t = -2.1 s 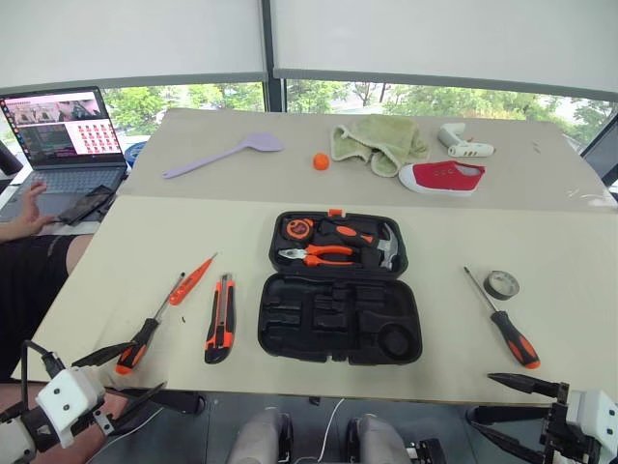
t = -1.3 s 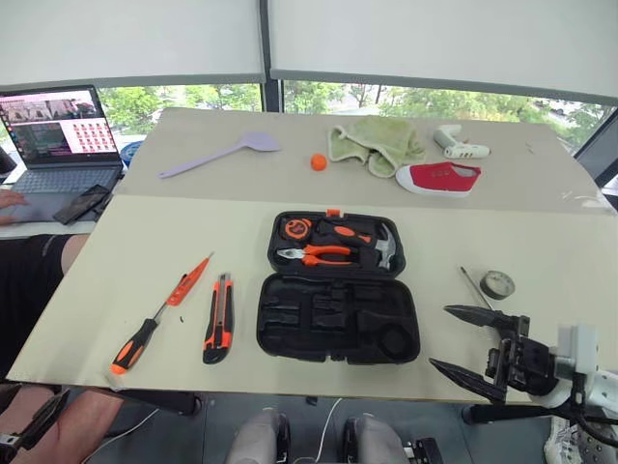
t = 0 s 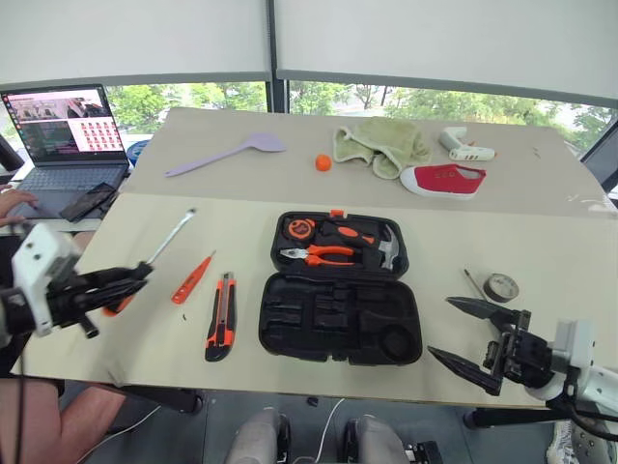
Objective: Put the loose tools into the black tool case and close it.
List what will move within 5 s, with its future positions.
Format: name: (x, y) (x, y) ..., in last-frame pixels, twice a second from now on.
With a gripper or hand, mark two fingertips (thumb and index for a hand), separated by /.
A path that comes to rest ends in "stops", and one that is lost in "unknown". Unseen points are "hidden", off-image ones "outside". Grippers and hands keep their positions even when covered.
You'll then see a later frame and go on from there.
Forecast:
black and orange screwdriver: (136, 278) (299, 276) (306, 281) (311, 280) (315, 280) (318, 281) (314, 280) stops
black and orange screwdriver: (509, 331) (498, 324) (503, 325) (507, 327) (510, 329) (511, 330) (507, 326) (507, 325) (494, 321) (423, 302) (351, 282)
roll of black tape: (501, 288) (490, 280) (495, 282) (500, 285) (503, 286) (503, 287) (499, 283) stops
left gripper: (152, 269)/(148, 281) (297, 276)/(293, 283) (310, 278)/(305, 285) (320, 277)/(316, 283) (326, 277)/(324, 281) (330, 277)/(328, 282) (231, 266)/(242, 311) (254, 292)/(258, 351) (281, 296)/(285, 360) (252, 294)/(263, 350) (222, 293)/(242, 340)
right gripper: (445, 299)/(427, 347) (468, 286)/(442, 328) (459, 281)/(434, 324) (452, 283)/(428, 325) (448, 287)/(425, 329) (450, 295)/(426, 333) (566, 362)/(526, 379) (547, 353)/(513, 364) (506, 325)/(483, 334) (438, 299)/(426, 313) (370, 274)/(370, 292)
human hand: (25, 219)/(39, 203) (12, 226)/(22, 205) (19, 223)/(31, 206) (25, 218)/(39, 203) (31, 216)/(47, 204) (47, 216)/(58, 203) (22, 205)/(34, 189) (16, 198)/(28, 186) (15, 196)/(27, 186) (9, 194)/(19, 183) (3, 191)/(11, 180)

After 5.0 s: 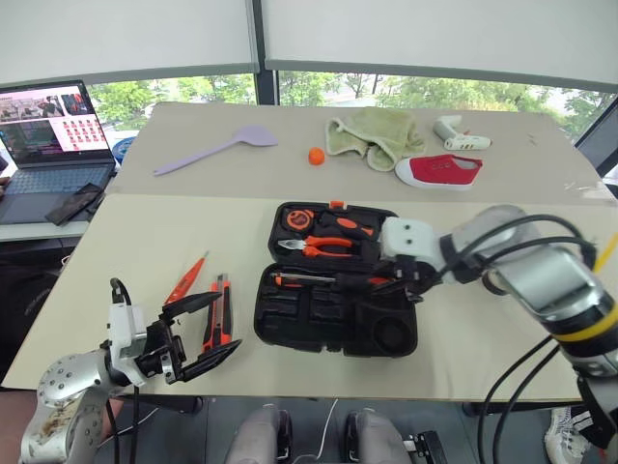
black and orange screwdriver: (351, 282) (356, 289) (359, 288) (358, 286) (361, 291) (359, 292) (361, 293) stops
left gripper: (222, 293)/(242, 340) (224, 295)/(245, 341) (225, 296)/(246, 342) (224, 295)/(245, 342) (224, 297)/(246, 343) (226, 299)/(247, 345) (225, 297)/(247, 341) (177, 310)/(204, 342) (116, 326)/(150, 343) (88, 326)/(126, 331) (165, 281)/(188, 287)
right gripper: (370, 274)/(370, 292) (368, 280)/(369, 299) (371, 281)/(371, 299) (375, 278)/(376, 297) (369, 281)/(371, 300) (366, 274)/(370, 295) (344, 284)/(343, 290) (367, 282)/(364, 300) (398, 278)/(391, 313) (416, 271)/(407, 320) (398, 258)/(386, 311)

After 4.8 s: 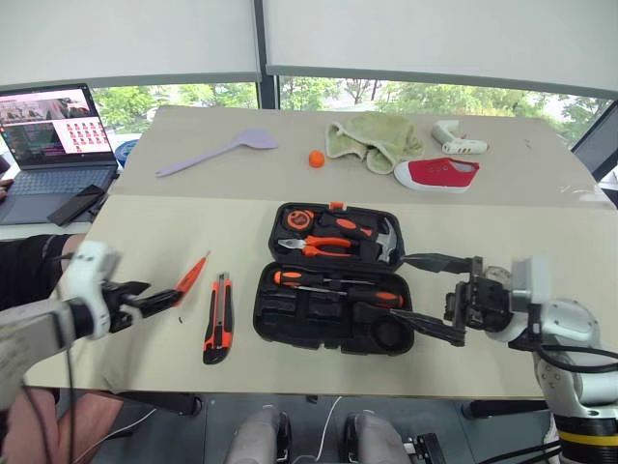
orange voltage tester pen: (188, 281) (185, 281) (192, 266) (305, 291) (307, 298) (310, 298) (305, 298) (304, 298) (296, 299) (301, 298) (304, 298)
left gripper: (151, 284)/(183, 292) (186, 276)/(194, 279) (194, 258)/(202, 265) (298, 288)/(300, 296) (299, 294)/(300, 304) (317, 286)/(315, 313) (325, 281)/(322, 290) (304, 292)/(304, 300) (235, 267)/(248, 295) (165, 309)/(194, 327) (183, 326)/(214, 326)
right gripper: (400, 258)/(389, 311) (395, 258)/(382, 310) (408, 257)/(394, 307) (435, 275)/(419, 324) (435, 278)/(417, 327) (434, 277)/(416, 325) (436, 278)/(417, 323) (436, 280)/(417, 323) (449, 285)/(428, 330) (439, 287)/(425, 335) (417, 278)/(408, 333)

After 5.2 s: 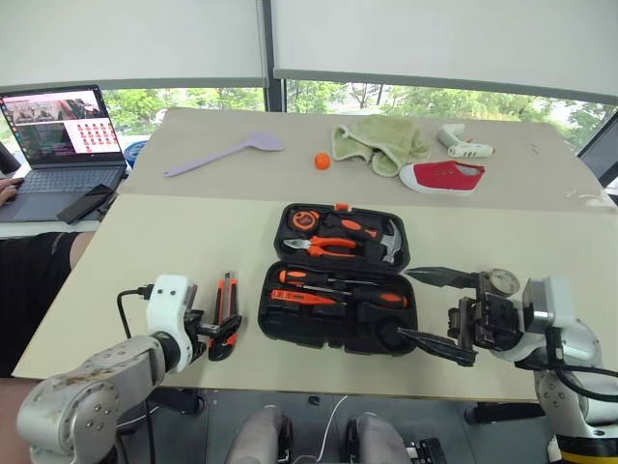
orange and black utility knife: (225, 317) (226, 312) (222, 299) (315, 317) (319, 323) (321, 326) stops
left gripper: (214, 327)/(241, 317) (221, 314)/(239, 316) (218, 290)/(232, 311) (305, 304)/(306, 333) (318, 309)/(319, 337) (328, 312)/(328, 338) (338, 311)/(336, 322) (333, 295)/(330, 309) (328, 279)/(324, 296) (291, 259)/(295, 301) (285, 258)/(293, 309)
right gripper: (405, 272)/(397, 330) (410, 277)/(401, 331) (417, 273)/(407, 324) (452, 292)/(437, 341) (454, 297)/(439, 346) (456, 294)/(439, 342) (466, 297)/(446, 342) (487, 301)/(462, 340) (509, 304)/(478, 337) (526, 292)/(494, 319) (512, 267)/(490, 293)

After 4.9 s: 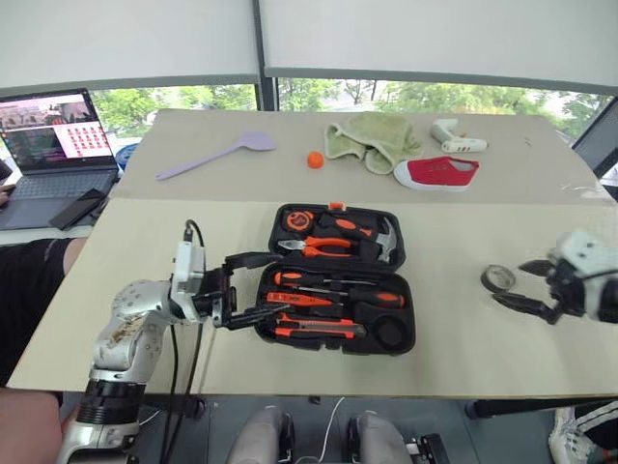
black and orange screwdriver: (310, 279) (310, 279) (306, 280) (311, 279) (313, 279) (314, 279) (316, 282) (328, 307) stops
black and orange screwdriver: (365, 297) (365, 297) (361, 296) (366, 297) (368, 298) (369, 298) (371, 301) (387, 322) stops
orange voltage tester pen: (299, 300) (299, 300) (295, 301) (300, 300) (302, 300) (303, 300) (305, 303) (320, 331) (322, 336) stops
orange and black utility knife: (317, 328) (317, 328) (313, 329) (318, 328) (319, 329) (319, 329) (321, 331) (339, 362) (342, 368) stops
roll of black tape: (498, 279) (498, 277) (423, 288) (394, 329) (398, 332) (395, 334) (396, 335) (421, 360) (425, 364) stops
black tool case: (336, 280) (336, 280) (331, 280) (336, 280) (338, 281) (339, 281) (341, 283) (357, 307) stops
left gripper: (283, 256)/(291, 306) (295, 268)/(303, 319) (284, 291)/(285, 348) (275, 303)/(275, 357) (268, 294)/(273, 348) (256, 254)/(258, 266) (276, 257)/(277, 261) (287, 289)/(288, 294) (262, 279)/(266, 284) (285, 252)/(287, 260) (289, 251)/(290, 258)
right gripper: (519, 267)/(491, 296) (488, 270)/(483, 282) (424, 289)/(421, 301) (393, 332)/(392, 344) (384, 323)/(392, 357) (404, 285)/(404, 294) (408, 280)/(408, 284) (415, 291)/(415, 295) (437, 282)/(429, 292) (441, 259)/(420, 275) (411, 254)/(407, 261)

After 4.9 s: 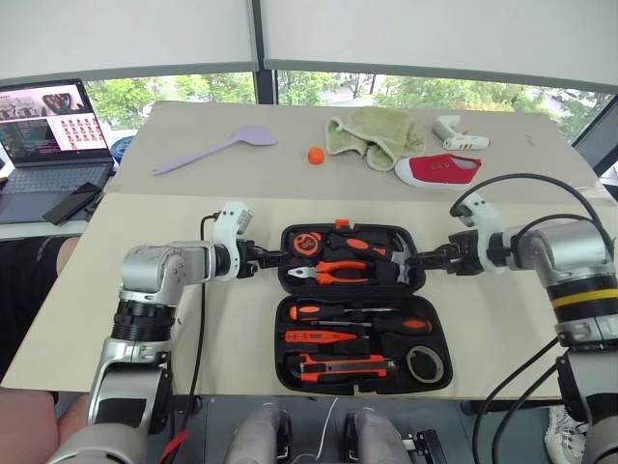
black and orange screwdriver: (329, 312) (325, 307) (313, 288) hidden hidden hidden hidden hidden hidden hidden hidden
black and orange screwdriver: (389, 326) (385, 320) (371, 299) hidden hidden hidden hidden hidden hidden hidden hidden
orange voltage tester pen: (321, 336) (317, 330) (304, 310) hidden hidden hidden hidden hidden hidden hidden hidden
orange and black utility knife: (341, 368) (337, 360) (325, 336) hidden hidden hidden hidden hidden hidden hidden hidden
roll of black tape: (425, 364) (419, 356) (404, 333) hidden hidden hidden hidden hidden hidden hidden hidden
black tool case: (359, 311) (355, 302) (340, 275) (338, 297) (336, 318) (336, 303) (337, 282) (335, 282) (335, 287) stops
left gripper: (290, 252)/(291, 259) (283, 243)/(284, 249) (264, 225)/(265, 230) (256, 244)/(257, 248) (249, 262)/(249, 266) (253, 274)/(253, 278) (256, 269)/(256, 272) (348, 276)/(348, 280) (353, 287)/(352, 290) (351, 289)/(350, 292) (349, 290)/(348, 293)
right gripper: (410, 255)/(406, 263) (411, 244)/(409, 250) (410, 235)/(410, 240) (414, 307)/(414, 311) (417, 379)/(417, 383) (403, 344)/(402, 348) (392, 293)/(391, 297) (404, 318)/(403, 321) (384, 326)/(383, 330) (375, 329)/(374, 332) (372, 325)/(371, 329)
human hand: (1, 189)/(7, 179) (2, 191)/(9, 181) outside outside (8, 192)/(16, 181) (4, 192)/(12, 181) (2, 190)/(9, 180) (1, 191)/(7, 182) (12, 204)/(20, 193) stops

